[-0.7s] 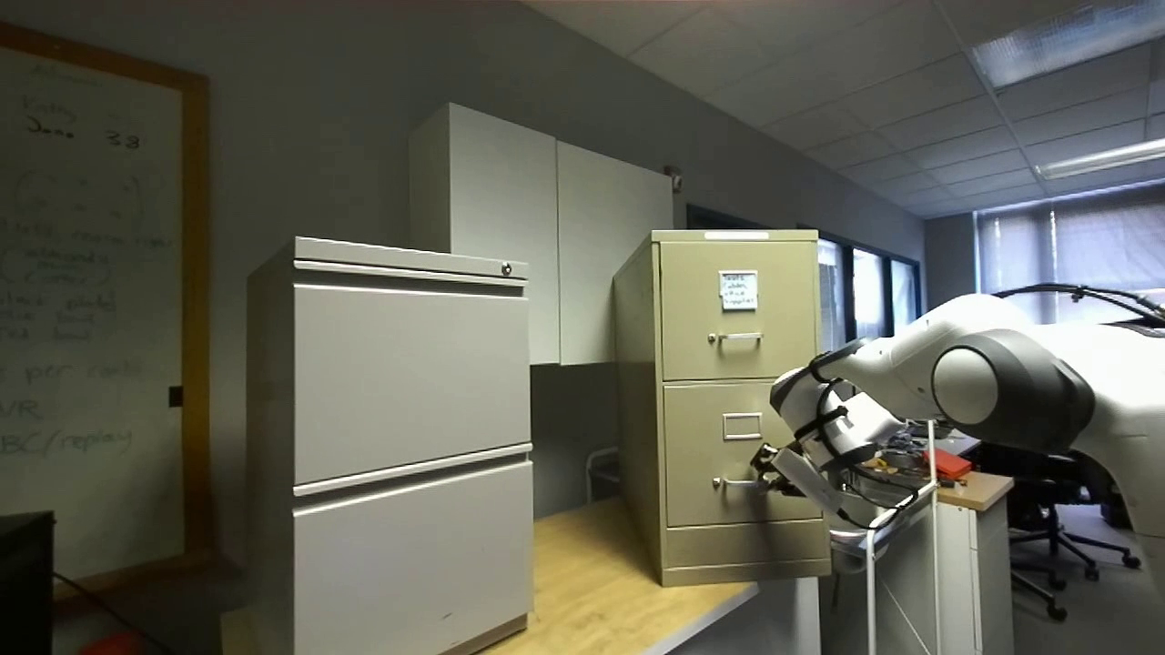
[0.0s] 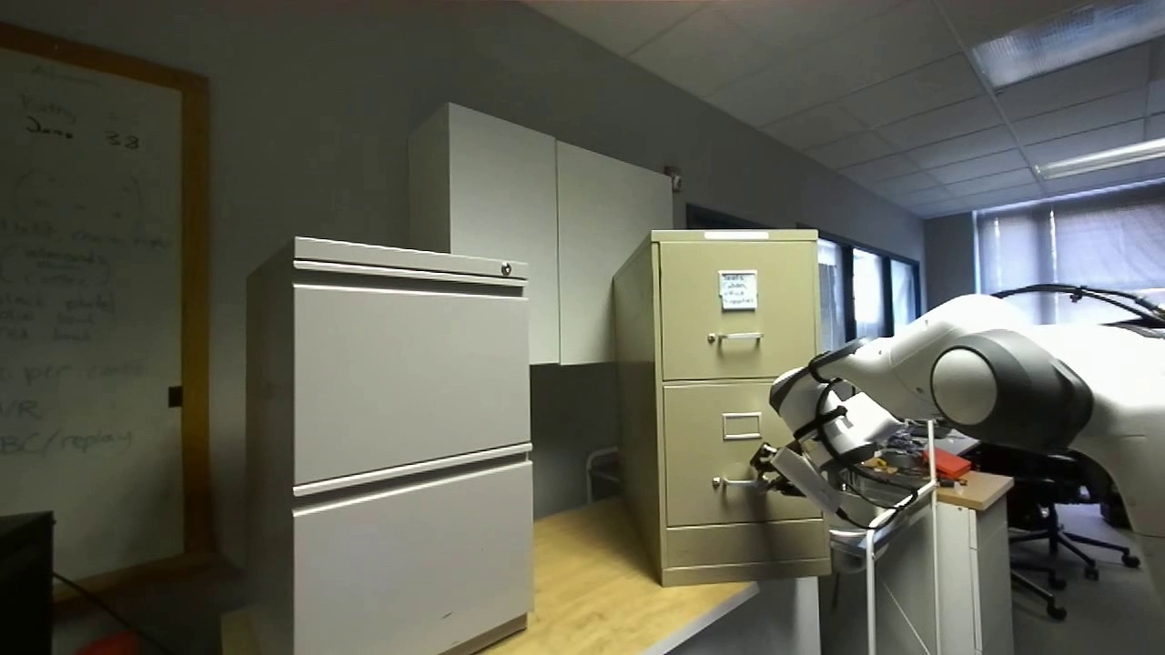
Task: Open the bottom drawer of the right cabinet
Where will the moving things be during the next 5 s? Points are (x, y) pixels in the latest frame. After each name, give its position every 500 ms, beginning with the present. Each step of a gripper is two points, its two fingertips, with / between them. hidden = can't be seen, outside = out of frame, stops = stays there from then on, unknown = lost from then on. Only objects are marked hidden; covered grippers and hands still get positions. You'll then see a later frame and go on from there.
olive metal filing cabinet drawer: (743, 453) (746, 456) (750, 460) (762, 468) (775, 479) (791, 489) (806, 501) stops
gripper: (761, 489)/(755, 484) (762, 490)/(756, 484) (771, 497)/(764, 492) (785, 510)/(778, 504) (800, 529)/(793, 521) (813, 550)/(806, 541) (828, 569)/(821, 558) (834, 578)/(829, 568) (845, 614)/(823, 570) (859, 616)/(817, 560) (886, 596)/(829, 552)

